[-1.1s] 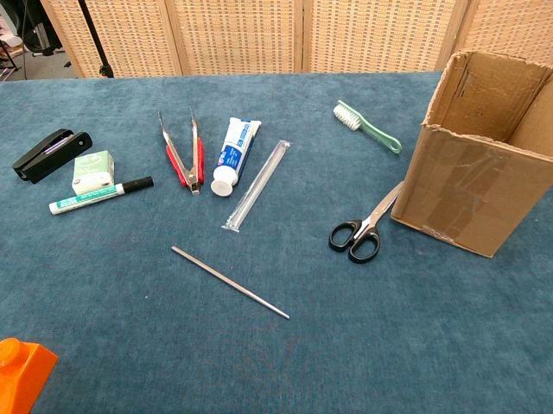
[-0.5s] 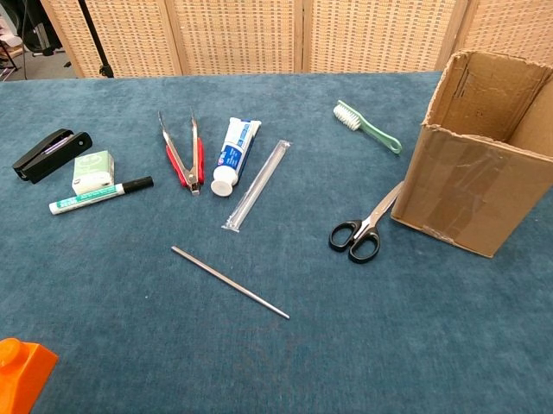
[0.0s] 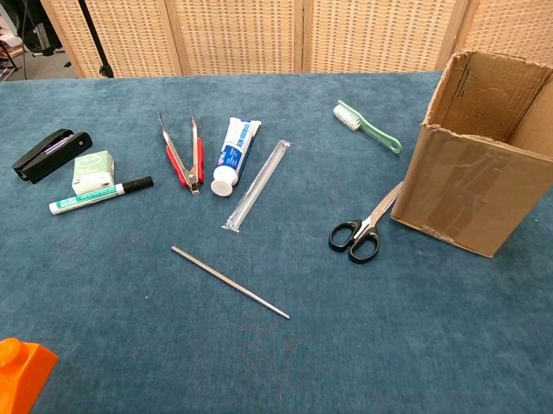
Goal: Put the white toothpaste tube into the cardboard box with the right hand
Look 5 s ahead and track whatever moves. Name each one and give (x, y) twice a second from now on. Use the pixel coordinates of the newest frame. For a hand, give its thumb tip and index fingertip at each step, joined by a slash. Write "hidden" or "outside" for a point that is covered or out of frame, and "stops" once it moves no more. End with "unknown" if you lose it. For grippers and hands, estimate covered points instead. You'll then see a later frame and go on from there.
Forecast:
white and blue toothpaste tube: (235, 155) (235, 155) (235, 155) (233, 156) (233, 169) (240, 193) (250, 207) (251, 210) (251, 210) (254, 209) (266, 208)
straw in clear wrapper: (257, 185) (257, 185) (257, 185) (257, 185) (261, 188) (271, 195) (280, 201) (282, 202) (282, 202) (285, 201) (301, 200)
five-fingered robot hand: outside (321, 47)/(281, 0) (240, 107)/(213, 128) (234, 152)/(212, 165) (238, 183)/(219, 202) (258, 204)/(216, 210) (291, 212)/(185, 161) (289, 184)/(167, 163) (282, 189)/(176, 206) (288, 197)/(225, 209) (287, 204)/(241, 219)

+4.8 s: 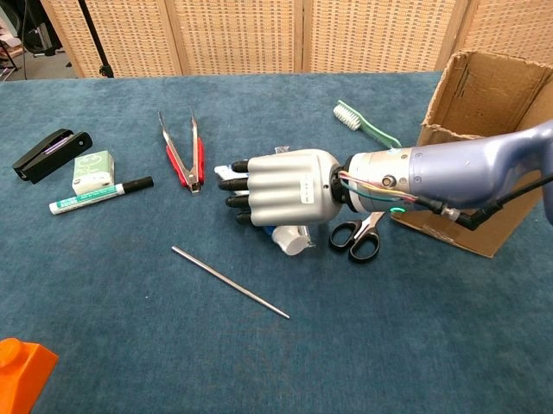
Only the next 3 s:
white and blue toothpaste tube: (263, 206) (270, 210) (249, 145) (311, 0) (464, 12) (474, 70) (478, 109)
straw in clear wrapper: (294, 198) (313, 204) stops
five-fingered robot hand: (292, 204)/(239, 219) (280, 204)/(245, 219) (257, 148)/(215, 159) (326, 2)/(291, 0) (482, 12)/(437, 11) (493, 47)/(447, 54) (510, 30)/(443, 41)

